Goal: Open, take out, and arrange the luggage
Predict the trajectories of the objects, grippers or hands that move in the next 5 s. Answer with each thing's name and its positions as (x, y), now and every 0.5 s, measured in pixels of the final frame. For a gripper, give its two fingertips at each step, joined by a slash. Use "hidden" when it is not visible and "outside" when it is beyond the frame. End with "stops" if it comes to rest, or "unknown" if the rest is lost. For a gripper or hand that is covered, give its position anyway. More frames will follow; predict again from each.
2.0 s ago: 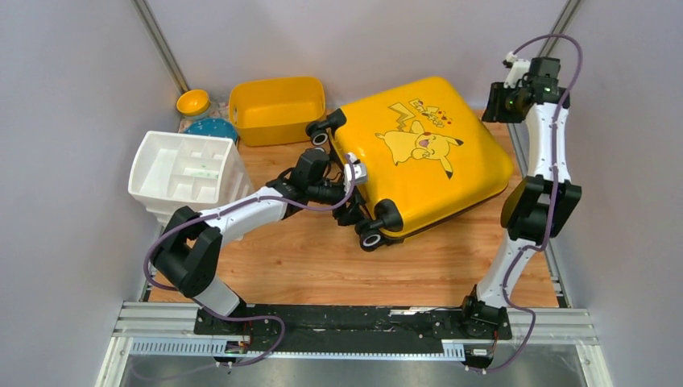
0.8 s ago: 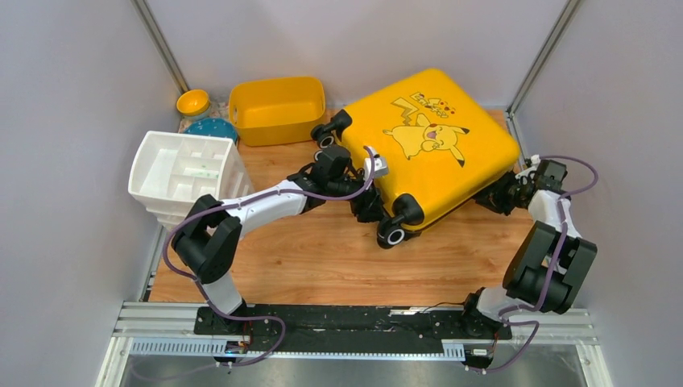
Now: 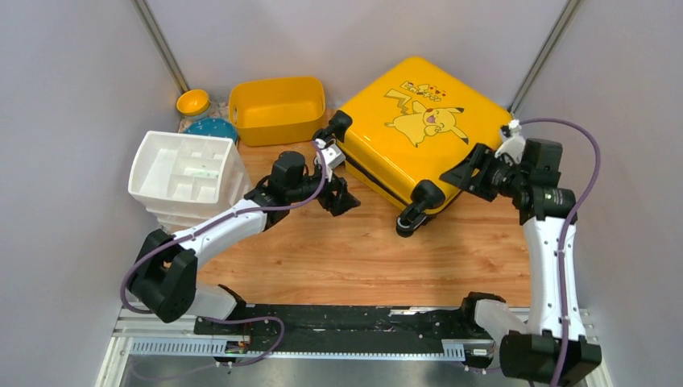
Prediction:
robot's left gripper: (349, 188)/(361, 203) (333, 204)/(348, 217) (333, 202)/(349, 214) (325, 220)/(340, 230) (339, 217)/(352, 233) (386, 206)/(395, 221) (408, 214)/(414, 223) (418, 212)/(422, 220) (423, 210)/(426, 213) (409, 206)/(409, 206) (375, 191)/(375, 191)
robot's right gripper: (441, 176)/(458, 184) (407, 209)/(430, 219) (397, 204)/(422, 218) (407, 206)/(420, 214) (412, 196)/(427, 203) (416, 197)/(430, 205) (416, 198)/(430, 206) (418, 200)/(432, 208) (419, 201)/(433, 209) (428, 201)/(442, 210) (449, 206)/(464, 214)

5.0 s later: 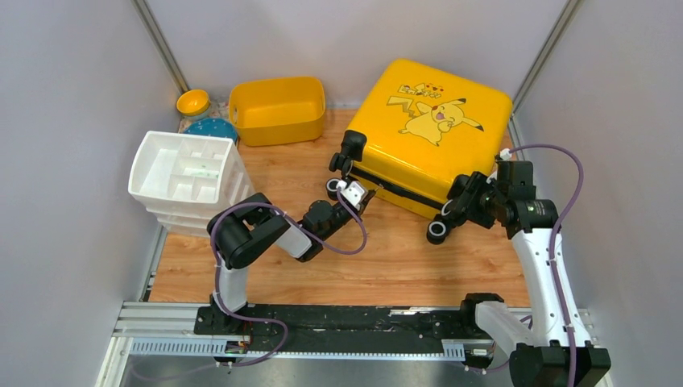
yellow Pikachu suitcase: (428, 144) (428, 144) (428, 144) (428, 144) (428, 144) (428, 144) (428, 145) (430, 145) (432, 144) (439, 145) (447, 148)
robot's left gripper: (374, 190)/(374, 190) (381, 186)/(381, 186) (381, 187)/(385, 190) (379, 186)/(384, 190) (378, 185)/(380, 187) (379, 186)/(379, 186) (354, 181)/(354, 181) (339, 169)/(339, 169) (344, 148)/(344, 148) (354, 151)/(354, 151) (362, 166)/(362, 166)
robot's right gripper: (450, 206)/(465, 214) (450, 206)/(464, 214) (450, 206)/(464, 214) (450, 206)/(464, 214) (450, 206)/(464, 214) (449, 206)/(463, 214) (453, 205)/(467, 213) (460, 206)/(475, 213) (473, 205)/(489, 212) (496, 203)/(514, 207) (514, 198)/(532, 201)

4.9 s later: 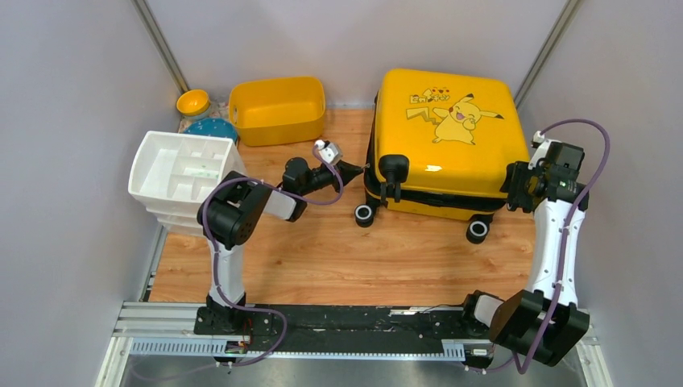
yellow Pikachu suitcase: (447, 149) (449, 141) (447, 141) (447, 141) (445, 139) (408, 139) (406, 139) (404, 140) (400, 144) (397, 147) (397, 151)
robot's left gripper: (362, 169)/(362, 169) (358, 133)/(368, 142) (324, 142)/(339, 151) (330, 162)/(345, 173) (329, 191)/(340, 207) (338, 192)/(351, 205) (350, 210)/(363, 228) (360, 216)/(372, 236) (328, 207)/(345, 222) (311, 198)/(331, 205) (316, 188)/(335, 194)
robot's right gripper: (513, 198)/(532, 201) (504, 196)/(522, 199) (492, 170)/(516, 176) (530, 164)/(548, 175) (496, 170)/(508, 178) (412, 202)/(424, 203) (483, 158)/(500, 165) (520, 147)/(533, 156) (496, 122)/(506, 131) (466, 121)/(470, 125) (457, 173)/(460, 175)

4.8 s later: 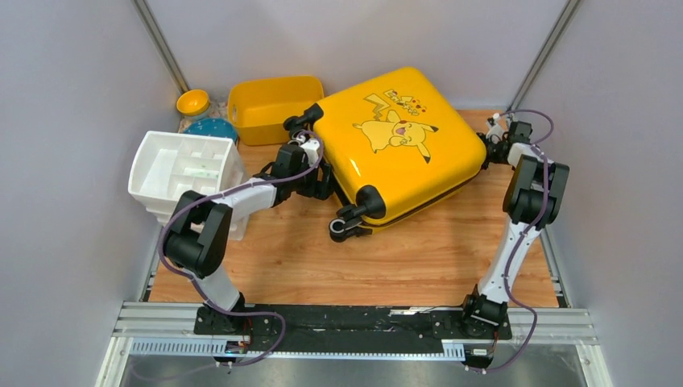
yellow Pikachu suitcase: (393, 151) (405, 151) (417, 151) (423, 150) (431, 150) (440, 151) (448, 152) (450, 152) (451, 151) (454, 148) (458, 145)
robot's left gripper: (315, 186)/(335, 192) (332, 179)/(349, 187) (335, 163)/(351, 174) (332, 154)/(348, 166) (350, 142)/(363, 154) (361, 139)/(375, 151) (315, 183)/(332, 200) (343, 197)/(355, 220) (355, 179)/(365, 195) (363, 159)/(375, 172) (363, 114)/(377, 125)
robot's right gripper: (451, 159)/(454, 161) (479, 196)/(484, 198) (478, 217)/(484, 220) (497, 197)/(511, 202) (513, 215)/(527, 217) (514, 221)/(529, 218) (479, 231)/(492, 225) (459, 251)/(469, 244) (462, 251)/(471, 244) (461, 255)/(469, 248) (464, 218)/(477, 210)

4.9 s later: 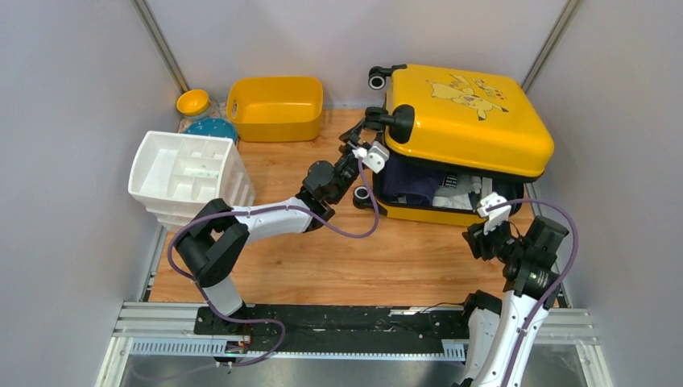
yellow Pikachu suitcase: (458, 145) (459, 144) (455, 130) (454, 121) (454, 117) (451, 118) (447, 121) (447, 121) (447, 121) (461, 120) (469, 120)
robot's left gripper: (365, 119)/(380, 131) (357, 118)/(371, 130) (376, 169)/(379, 194) (419, 199)/(416, 222) (417, 219)/(417, 219) (416, 234)/(416, 234) (415, 221)/(413, 245) (348, 166)/(367, 178) (360, 174)/(378, 176) (390, 171)/(390, 171) (399, 166)/(399, 166)
robot's right gripper: (462, 233)/(474, 226) (466, 158)/(484, 152) (476, 90)/(497, 83) (479, 69)/(501, 62) (490, 49)/(516, 42) (497, 30)/(530, 23) (490, 62)/(520, 54) (484, 136)/(505, 132) (489, 165)/(499, 164) (507, 163)/(517, 162) (512, 164)/(524, 163)

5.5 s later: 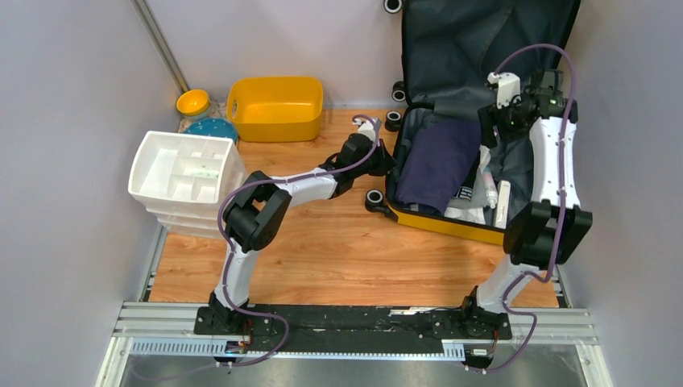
yellow plastic tub: (275, 109) (275, 109) (275, 109) (275, 109) (275, 109) (275, 109) (275, 109) (276, 108) (302, 130) (325, 159) (328, 178)
robot's left gripper: (398, 165)/(398, 165) (399, 165)/(399, 165) (392, 172)/(408, 174) (343, 141)/(360, 147) (341, 153)/(356, 160) (341, 151)/(355, 158) (318, 117)/(337, 126) (314, 118)/(328, 126) (329, 147)/(329, 147) (326, 221)/(326, 221) (318, 237)/(318, 237)
robot's right gripper: (484, 143)/(507, 134) (448, 228)/(457, 209) (464, 240)/(464, 240) (494, 235)/(494, 235) (471, 225)/(482, 203) (459, 226)/(459, 225) (483, 223)/(483, 222) (487, 221)/(505, 198) (479, 186)/(505, 166) (467, 176)/(494, 168) (460, 176)/(486, 175)

